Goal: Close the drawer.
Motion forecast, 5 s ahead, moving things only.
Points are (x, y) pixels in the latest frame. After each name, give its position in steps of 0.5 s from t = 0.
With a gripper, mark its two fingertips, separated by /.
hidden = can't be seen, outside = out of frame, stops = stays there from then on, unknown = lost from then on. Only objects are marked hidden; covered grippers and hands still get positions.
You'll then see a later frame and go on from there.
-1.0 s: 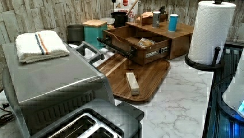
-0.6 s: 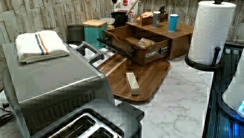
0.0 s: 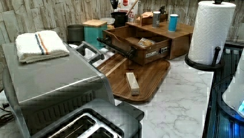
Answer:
wooden drawer with black handle: (135, 45) (135, 45) (135, 45) (135, 45) (135, 45) (135, 45) (135, 45) (141, 43) (147, 41) (154, 39) (155, 39)
black robot gripper: (114, 9)/(116, 9) (105, 22)/(108, 21) (104, 33)/(107, 33) (103, 45)/(105, 44) (103, 53)/(106, 53) (104, 53)/(106, 52) (108, 50)/(110, 50) (116, 48)/(118, 47) (125, 45)/(127, 45) (135, 42)/(137, 42) (137, 42)/(139, 41)

